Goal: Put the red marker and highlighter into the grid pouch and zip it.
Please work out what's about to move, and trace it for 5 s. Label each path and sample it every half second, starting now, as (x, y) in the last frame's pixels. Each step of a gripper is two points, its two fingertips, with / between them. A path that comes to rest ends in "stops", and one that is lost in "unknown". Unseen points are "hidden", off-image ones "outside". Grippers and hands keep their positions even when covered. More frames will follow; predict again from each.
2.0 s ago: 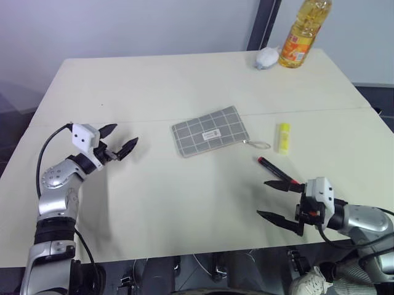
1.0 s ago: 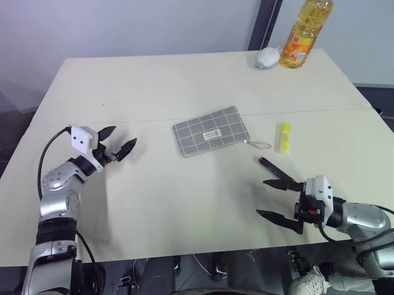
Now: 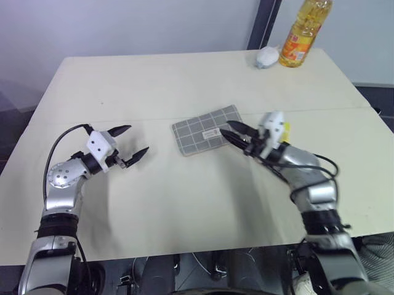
gray grid pouch: (211, 132) (208, 130) (209, 130) (209, 127) (197, 128) (194, 128) (194, 127) (202, 128) (202, 127) stops
yellow highlighter: (284, 138) (284, 138) (284, 138) (284, 138) hidden (278, 134) (278, 134) (278, 134) (279, 134) (280, 135) (276, 135)
red and black marker: (281, 174) hidden hidden hidden (273, 170) (273, 170) (273, 170) hidden hidden (269, 181) (269, 181)
left gripper: (131, 126)/(149, 147) (163, 133)/(169, 159) (179, 124)/(182, 149) (187, 135)/(183, 141) (173, 139)/(170, 146) (170, 140)/(166, 147) (170, 137)/(167, 144) (177, 138)/(174, 144) (178, 137)/(175, 144) (175, 135)/(172, 143) (176, 133)/(174, 140)
right gripper: (227, 122)/(219, 129) (217, 125)/(219, 128) (217, 127)/(219, 130) (217, 125)/(219, 129) (242, 128)/(230, 144) (241, 129)/(228, 142) (223, 136)/(219, 139) (184, 145)/(182, 150) (209, 142)/(201, 146) (264, 135)/(247, 137) (281, 137)/(267, 140)

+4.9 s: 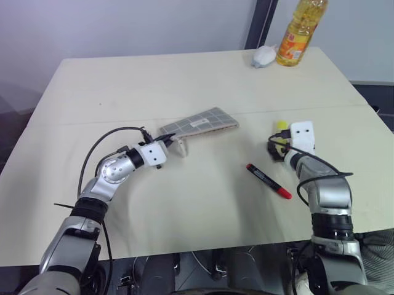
gray grid pouch: (200, 124) (200, 124) (203, 125) (204, 125) (204, 125) (208, 132) (212, 139) (209, 133) (208, 132) (209, 132) (212, 134)
yellow highlighter: (281, 136) (255, 129) (236, 135) (236, 139) (237, 142) (230, 144) (223, 146) hidden hidden hidden hidden
red and black marker: (269, 181) (269, 181) (269, 181) (269, 181) (269, 181) (269, 181) (269, 181) (269, 181) (270, 181) (254, 161) (242, 155)
left gripper: (176, 133)/(174, 140) (176, 134)/(174, 141) (178, 133)/(175, 140) (179, 132)/(176, 139) (179, 132)/(177, 138) (185, 135)/(182, 141) (190, 138)/(187, 144) (181, 135)/(178, 141) (180, 135)/(177, 142) (182, 135)/(179, 142) (186, 134)/(182, 141)
right gripper: (285, 138)/(271, 140) (263, 131)/(254, 138) (247, 135)/(240, 144) (246, 138)/(240, 148) (246, 141)/(240, 151) (233, 135)/(225, 155) (219, 130)/(211, 159) (252, 147)/(240, 171) (277, 173)/(266, 188) (261, 160)/(255, 168) (249, 154)/(244, 161)

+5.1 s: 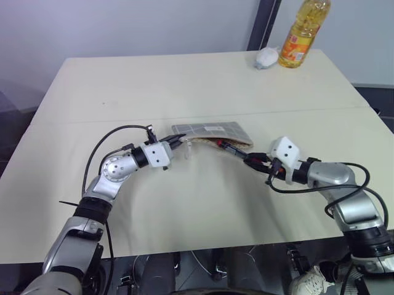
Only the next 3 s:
gray grid pouch: (213, 135) (222, 141) (224, 141) (234, 143) (235, 143) (227, 139) (221, 138)
red and black marker: (241, 154) (219, 144) (220, 141) (231, 144) hidden hidden hidden
left gripper: (187, 134)/(183, 141) (197, 140)/(193, 146) (195, 139)/(193, 146) (206, 143)/(203, 150) (207, 138)/(204, 145) (202, 138)/(198, 145) (189, 127)/(195, 143)
right gripper: (247, 154)/(243, 161) (211, 139)/(207, 143) (229, 133)/(223, 163) (220, 163)/(210, 184) (206, 147)/(195, 160) (226, 152)/(223, 155) (264, 147)/(255, 155)

